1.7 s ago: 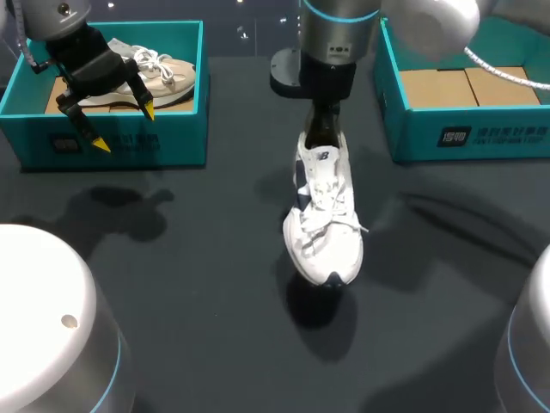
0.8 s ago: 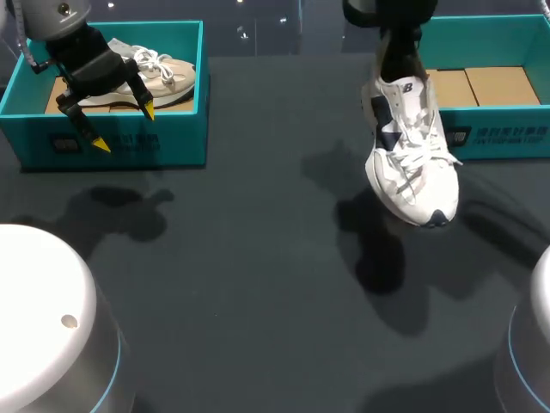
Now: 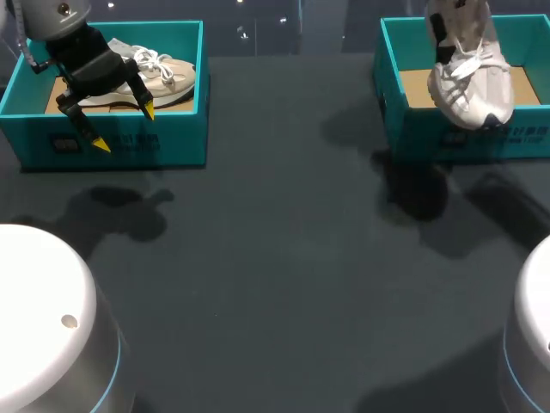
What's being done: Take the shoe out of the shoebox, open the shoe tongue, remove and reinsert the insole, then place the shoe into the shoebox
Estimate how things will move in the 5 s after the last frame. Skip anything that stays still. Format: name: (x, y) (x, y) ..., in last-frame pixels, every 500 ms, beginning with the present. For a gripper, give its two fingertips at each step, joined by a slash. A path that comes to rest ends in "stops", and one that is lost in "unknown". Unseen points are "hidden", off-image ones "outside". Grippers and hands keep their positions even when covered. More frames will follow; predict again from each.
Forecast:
white sneaker with navy accents: (469, 60) (517, 52) (531, 49) (541, 40) (533, 52) (510, 42) (498, 38) (494, 44) (490, 47) (488, 46) (487, 54)

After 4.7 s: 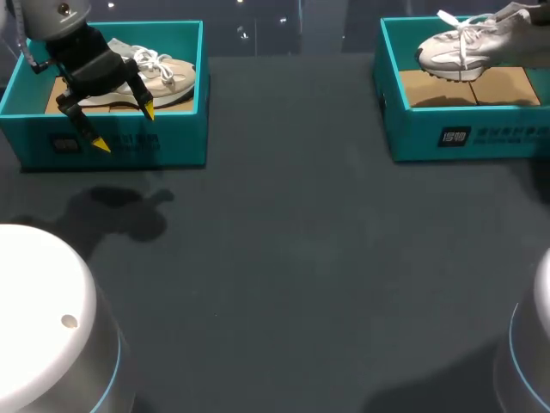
white sneaker with navy accents: (487, 46) (487, 60) (487, 74) (486, 81) (485, 93) (486, 102) stops
robot's right gripper: outside outside outside outside outside (548, 98)/outside (545, 106)/outside (542, 114)/(548, 112) (540, 115)/outside (538, 110)/outside (530, 99)/outside

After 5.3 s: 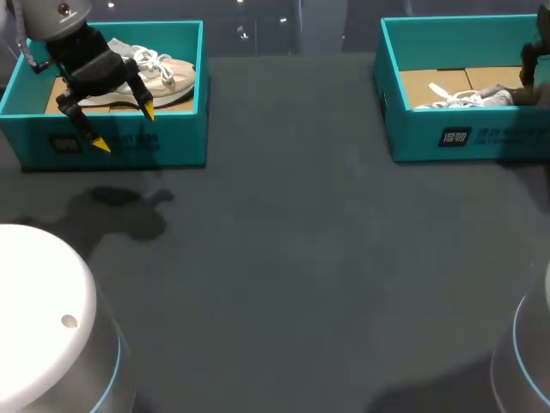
robot's left gripper: (147, 122)/(109, 150) (147, 122)/(109, 150) (147, 122)/(109, 150) (147, 122)/(109, 150) (119, 101)/(76, 123) (97, 74)/(52, 89) (69, 48)/(23, 55) (64, 41)/(19, 44) (60, 41)/(16, 43) (76, 51)/(35, 53) (82, 62)/(45, 62)
robot's right gripper: (530, 94)/outside (523, 80)/outside (524, 64)/outside (526, 69)/outside stops

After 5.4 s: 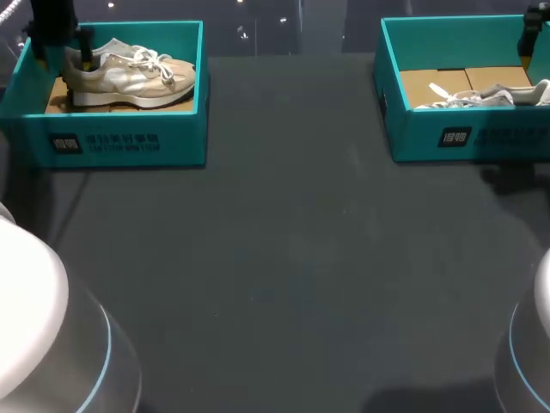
beige sneaker: (126, 77) (126, 77) (126, 77) (123, 73) (114, 46) (110, 25) (109, 23) (129, 23) (187, 56) (216, 81) (247, 130)
robot's left gripper: (82, 71)/(49, 70) (81, 77)/(51, 76) (74, 81)/(57, 81) (65, 80)/(57, 79) (50, 51)/(42, 51) (38, 21)/(30, 21) (36, 23)/(27, 23) (41, 11)/(31, 11) (95, 40)/(84, 38) (119, 63)/(107, 61) (147, 122)/(136, 120)

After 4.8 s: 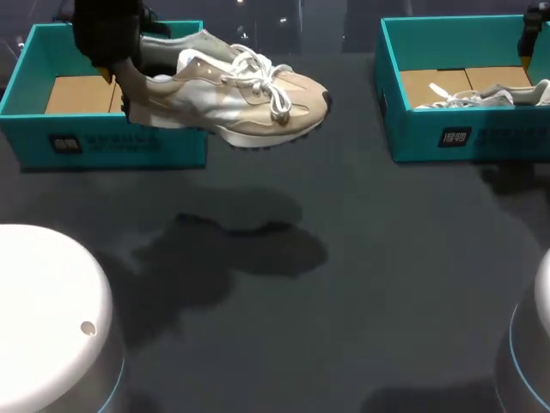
beige sneaker: (220, 93) (287, 186) (309, 210) (330, 233) (347, 255) (347, 271) stops
robot's left gripper: (125, 85)/(114, 83) (189, 165)/(178, 163) (221, 179)/(211, 177) (243, 210)/(233, 208) (258, 243)/(249, 241) (262, 260)/(253, 259) (269, 262)/(260, 261) (266, 269)/(257, 268) (274, 270)/(250, 267) (297, 240)/(248, 248) (268, 200)/(221, 225)

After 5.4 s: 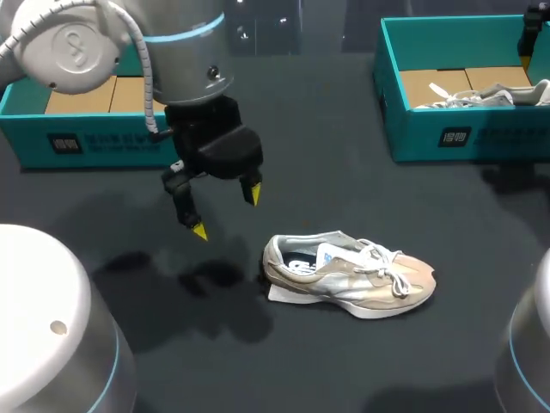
robot's left gripper: (249, 205)/(205, 236) (204, 201)/(173, 238) (184, 222)/(158, 262) (169, 231)/(152, 275) (171, 241)/(162, 285) (181, 240)/(171, 283) (195, 242)/(184, 284) (212, 248)/(205, 290) (235, 253)/(231, 294) (248, 252)/(246, 293) (260, 248)/(258, 288)

